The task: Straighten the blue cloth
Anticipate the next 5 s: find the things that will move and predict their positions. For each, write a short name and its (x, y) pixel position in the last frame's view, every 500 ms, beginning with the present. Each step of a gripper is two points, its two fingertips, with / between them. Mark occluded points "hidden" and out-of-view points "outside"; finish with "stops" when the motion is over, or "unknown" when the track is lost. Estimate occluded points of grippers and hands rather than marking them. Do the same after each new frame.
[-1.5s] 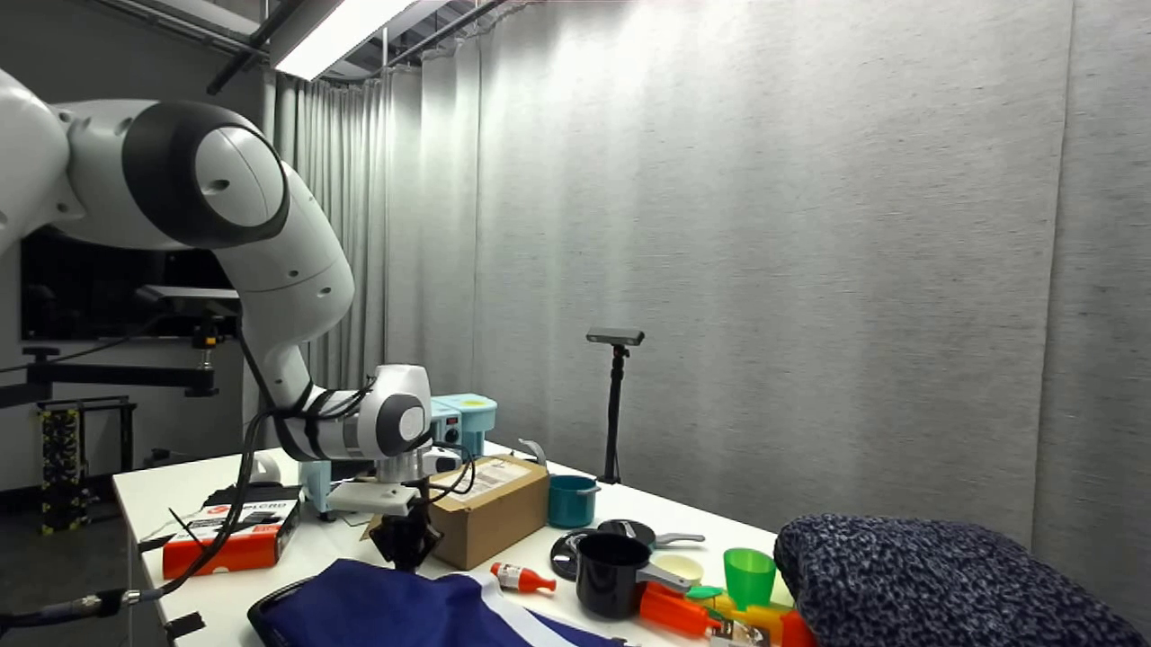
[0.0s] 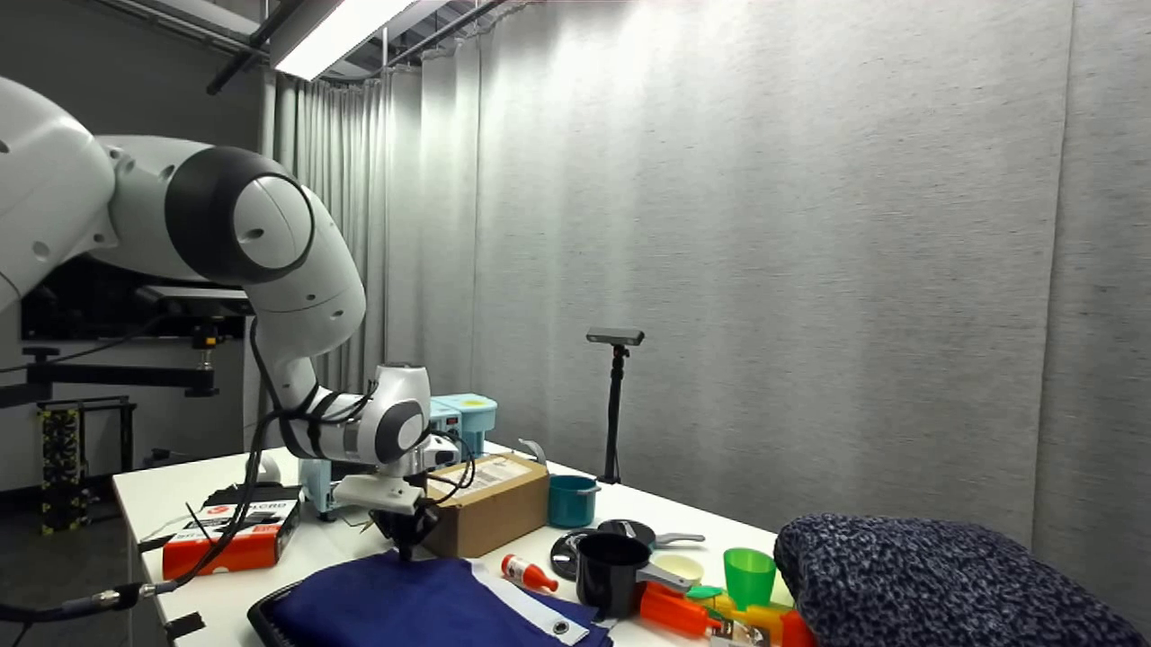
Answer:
gripper: (407, 557)/(407, 557) (414, 515)/(414, 515) (436, 548)/(435, 547) (452, 585)/(451, 584) (492, 625)/(491, 625) outside outside outside (415, 583)/(415, 583) (404, 520)/(404, 520) (427, 487)/(422, 486)

